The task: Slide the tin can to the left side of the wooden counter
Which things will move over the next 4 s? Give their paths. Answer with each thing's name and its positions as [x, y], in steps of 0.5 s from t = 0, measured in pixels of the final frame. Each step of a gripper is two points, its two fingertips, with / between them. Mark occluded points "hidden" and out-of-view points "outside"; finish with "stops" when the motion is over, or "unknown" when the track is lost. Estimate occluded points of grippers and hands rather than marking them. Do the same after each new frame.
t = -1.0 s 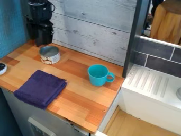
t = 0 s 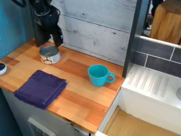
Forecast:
tin can: [50, 55] [50, 55] [50, 55] [44, 59] [38, 64] [28, 66] [15, 68] stops
black robot gripper: [47, 40]/[58, 46] [48, 39]/[59, 45] [49, 45]/[60, 50] [43, 49]/[55, 54] [38, 53]/[49, 59] [28, 55]/[40, 61] [15, 56]/[28, 62] [39, 46]/[51, 51] [65, 47]/[76, 54]

